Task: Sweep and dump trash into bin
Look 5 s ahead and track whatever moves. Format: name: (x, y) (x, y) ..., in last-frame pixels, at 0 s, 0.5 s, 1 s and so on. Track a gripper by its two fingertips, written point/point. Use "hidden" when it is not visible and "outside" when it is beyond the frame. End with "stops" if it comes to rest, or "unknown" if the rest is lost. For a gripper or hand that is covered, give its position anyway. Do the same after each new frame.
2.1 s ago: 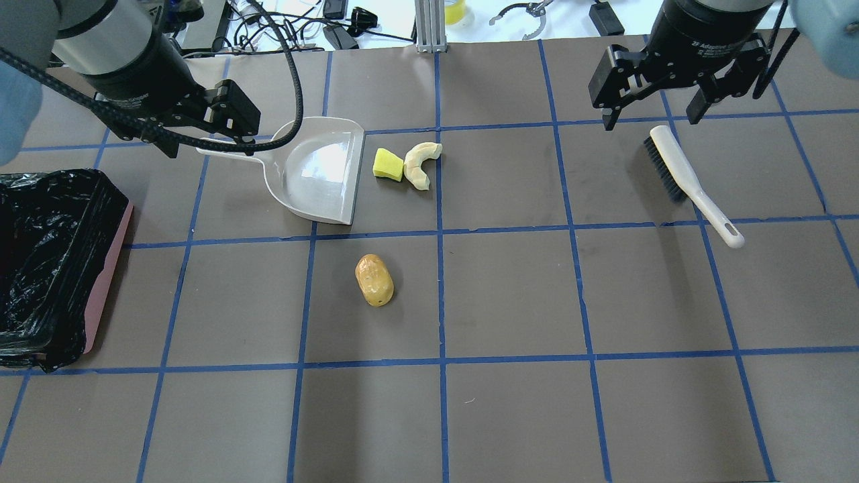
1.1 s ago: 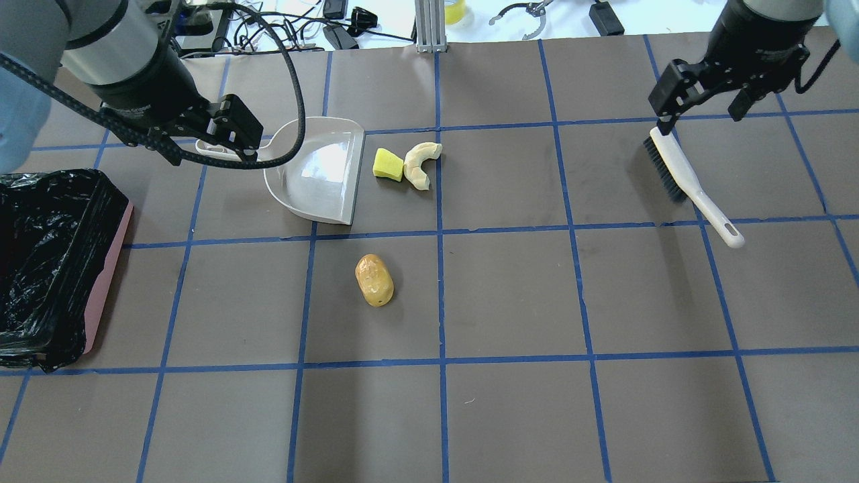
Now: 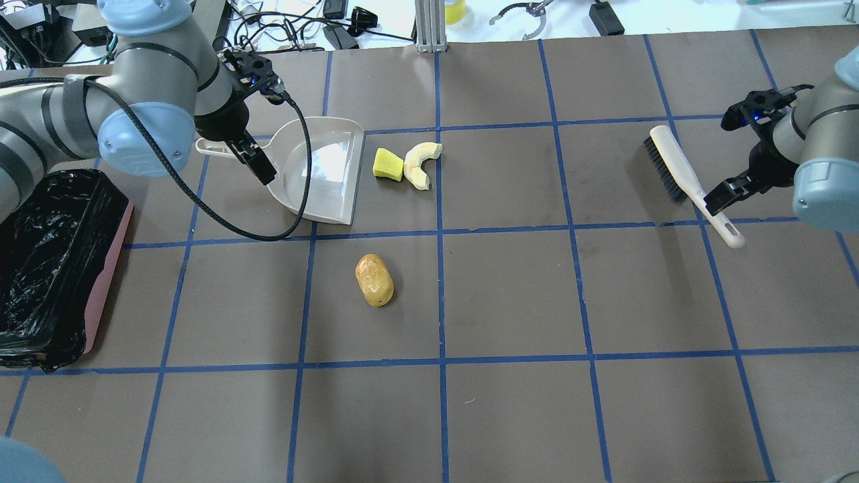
white brush with black bristles: (687, 180) (687, 180) (687, 180) (686, 180) (685, 176) (674, 161) (613, 152) (530, 169) (474, 169) (451, 170) (430, 172)
robot's left gripper: (238, 148)/(267, 182) (228, 132)/(235, 172) (240, 134)/(235, 173) (242, 139)/(237, 177) (244, 150)/(241, 171) (242, 152)/(241, 166) (242, 151)/(240, 165) (243, 161)/(241, 174) stops
robot's right gripper: (710, 210)/(756, 190) (696, 222)/(737, 204) (696, 228)/(733, 212) (707, 227)/(730, 217) (713, 223)/(726, 218) (704, 204)/(719, 200) (618, 196)/(634, 194) (526, 216)/(542, 216) (472, 214)/(487, 213) (449, 217)/(464, 217) (426, 219)/(440, 219)

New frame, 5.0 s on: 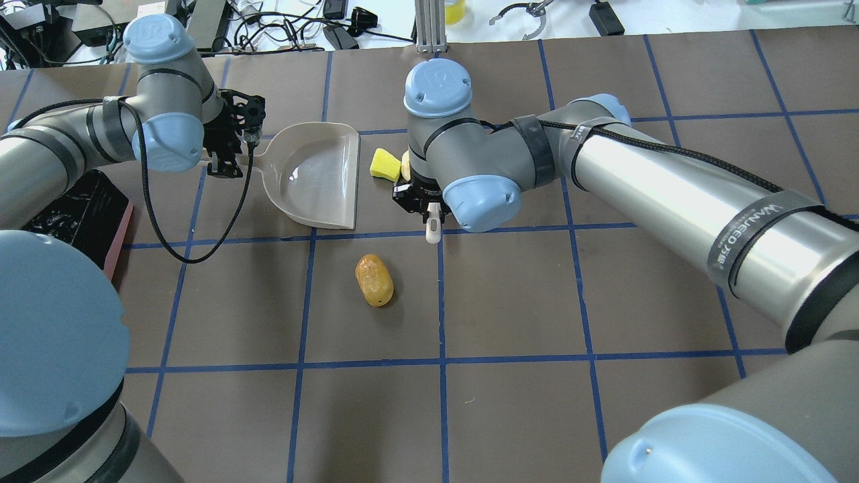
beige dustpan: (297, 173) (297, 173) (297, 173) (296, 173) (295, 174) (289, 197) (285, 235) (284, 261) (285, 274) stops
white brush with black bristles: (429, 172) (391, 181) (354, 190) (337, 195) (355, 190) (405, 230) (428, 292) (416, 319) (390, 316) (356, 306) (340, 304)
yellow sponge piece: (385, 165) (351, 163) (322, 160) (303, 161) (299, 160) (295, 181) (295, 217) (295, 242) (296, 255) hidden hidden
pale curved food piece: (415, 165) (379, 172) (342, 178) hidden (314, 186) (311, 209) (315, 243) (320, 266) (324, 276) hidden hidden
golden-brown potato: (374, 279) (374, 279) (374, 279) (374, 279) (374, 279) (374, 279) (374, 279) hidden hidden (336, 262) (336, 262)
robot's left gripper: (240, 164)/(239, 178) (240, 164)/(238, 178) (240, 164)/(238, 178) (240, 164)/(238, 177) (238, 162)/(236, 176) (230, 176)/(227, 191) (226, 217)/(222, 233) (221, 244)/(216, 260) (225, 256)/(220, 271) (228, 263)/(224, 279) (229, 261)/(225, 277)
robot's right gripper: (426, 219)/(440, 219) (387, 228)/(401, 230) (341, 234)/(355, 238) (311, 243)/(325, 247) (349, 240)/(364, 243) (408, 279)/(425, 280) (436, 346)/(453, 348) (406, 375)/(423, 377) (379, 365)/(395, 367) (334, 354)/(350, 357) (307, 354)/(323, 358)

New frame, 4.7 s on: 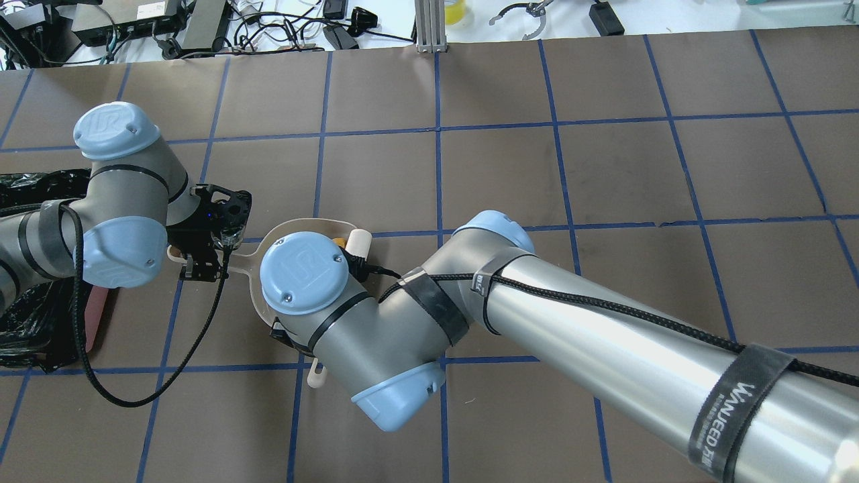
beige dustpan: (289, 276) (290, 275) (291, 274) (292, 273) (293, 272) (300, 268) (308, 262) (314, 252) (321, 238) (317, 215) (296, 175)
white brush with black bristles: (340, 303) (340, 305) (347, 305) (364, 302) (369, 295) (382, 282) (407, 262) (442, 234) (457, 224) (489, 210) (556, 185)
yellow sponge piece: hidden hidden hidden hidden hidden hidden (302, 241) (307, 234) (315, 222) (310, 202) (285, 169)
pale curved food piece: hidden hidden hidden hidden hidden hidden (326, 268) (330, 258) (339, 244) (336, 220) (314, 182)
golden-brown potato: (336, 262) (336, 262) (337, 263) (341, 261) (342, 260) hidden hidden (360, 241) (366, 228) (362, 200) (336, 156)
robot's left gripper: (229, 263)/(224, 279) (230, 260)/(226, 275) (234, 259)/(230, 275) (234, 258)/(230, 274) (235, 258)/(232, 274) (241, 253)/(237, 269) (251, 246)/(249, 262) (258, 238)/(256, 254) (266, 227)/(265, 243) (274, 214)/(275, 230) (265, 183)/(268, 198)
robot's right gripper: (317, 351)/(333, 354) (311, 357)/(327, 361) (333, 352)/(349, 354) (347, 350)/(362, 351) (351, 343)/(367, 344) (369, 331)/(385, 331) (398, 309)/(414, 308) (443, 279)/(459, 276) (462, 271)/(478, 268) (477, 263)/(493, 259) (543, 228)/(559, 224)

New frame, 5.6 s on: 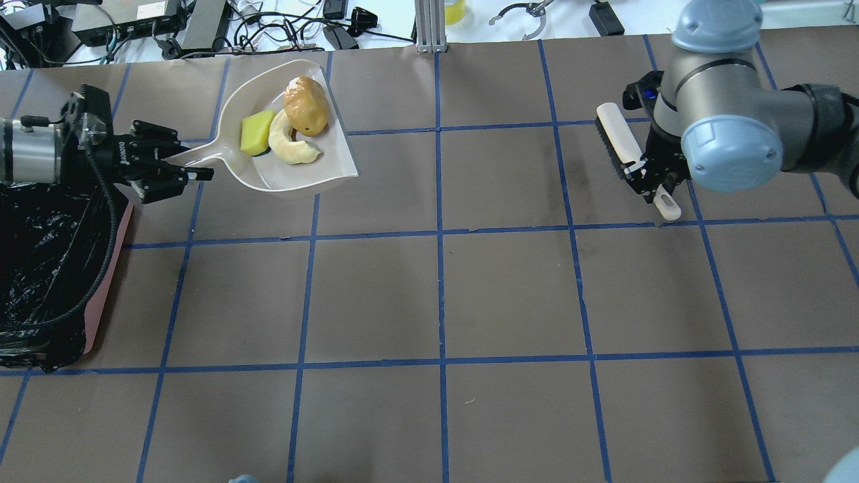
beige dustpan: (272, 131) (182, 147) (93, 181) (34, 212) (3, 231) hidden hidden hidden hidden hidden hidden
white brush with black bristles: (632, 157) (678, 150) (689, 155) (683, 162) (678, 167) (678, 169) (673, 174) (677, 180) stops
yellow sponge piece: (258, 131) (171, 146) (84, 179) hidden hidden hidden hidden hidden hidden hidden hidden
pale curved food piece: (289, 140) (202, 156) (116, 190) (44, 227) (3, 250) hidden hidden (38, 298) (36, 309) hidden hidden
golden-brown potato: (306, 106) (222, 122) (138, 156) (63, 189) (19, 209) hidden (66, 258) (63, 254) stops
robot's left gripper: (210, 161)/(213, 176) (115, 173)/(116, 189) (22, 206)/(21, 222) outside outside outside outside outside outside outside outside
robot's right gripper: (647, 198)/(662, 194) (696, 190)/(711, 187) (697, 197)/(712, 196) (690, 201)/(705, 200) (687, 209)/(702, 209) (687, 210)/(702, 209) (683, 210)/(703, 209) (677, 209)/(709, 207) (679, 195)/(721, 193) (679, 179)/(728, 176) (688, 153)/(742, 150)

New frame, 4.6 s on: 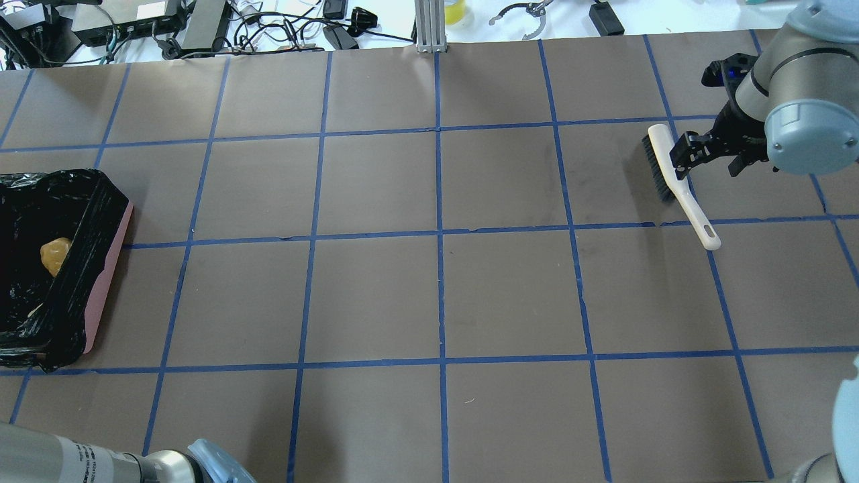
beige dustpan: hidden hidden hidden hidden (4, 184) (47, 162) (160, 148) (239, 149) (286, 158) (297, 171) (298, 173)
robot's left gripper: outside outside outside outside outside outside (109, 124)/(104, 139) (206, 128)/(204, 141) (237, 147)/(234, 159) (248, 160)/(245, 172) (249, 160)/(246, 173)
robot's right gripper: (680, 175)/(729, 172) (690, 146)/(745, 144) (656, 120)/(721, 120) (635, 116)/(706, 118) (611, 123)/(682, 124) (593, 130)/(664, 129) (594, 140)/(664, 135) (599, 143)/(669, 137) stops

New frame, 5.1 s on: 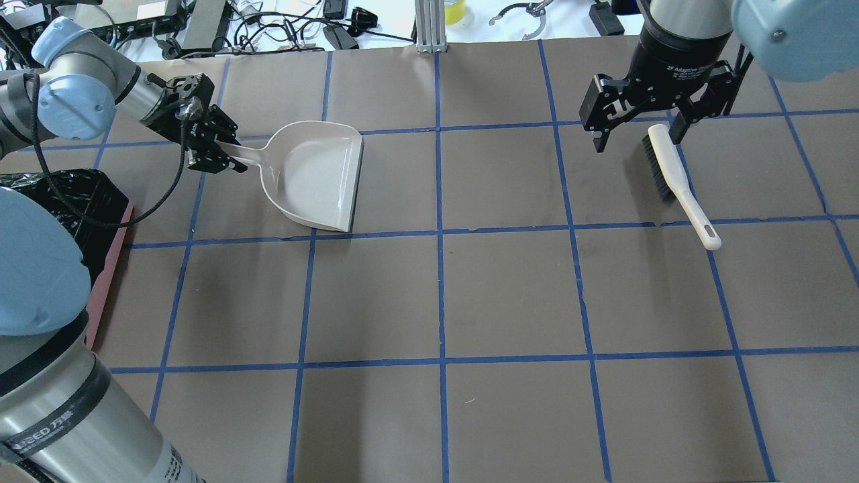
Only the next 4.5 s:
robot's left gripper: (249, 160)/(246, 172) (252, 166)/(249, 179) (245, 147)/(239, 182) (231, 133)/(238, 165) (182, 151)/(215, 172) (150, 170)/(209, 177) (189, 184)/(258, 181) (191, 190)/(263, 185) (193, 175)/(264, 169) (199, 164)/(267, 160)

